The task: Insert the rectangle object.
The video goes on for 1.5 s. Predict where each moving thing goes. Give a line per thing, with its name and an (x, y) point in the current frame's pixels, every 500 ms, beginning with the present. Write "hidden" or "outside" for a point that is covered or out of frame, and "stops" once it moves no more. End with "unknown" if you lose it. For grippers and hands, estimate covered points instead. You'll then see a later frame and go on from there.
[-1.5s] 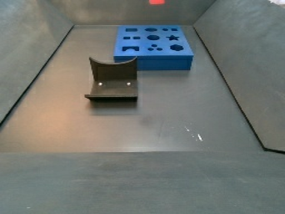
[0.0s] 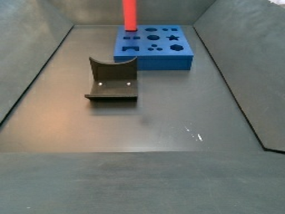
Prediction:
red rectangular peg: (130, 15) (130, 15) (134, 16) (135, 16)

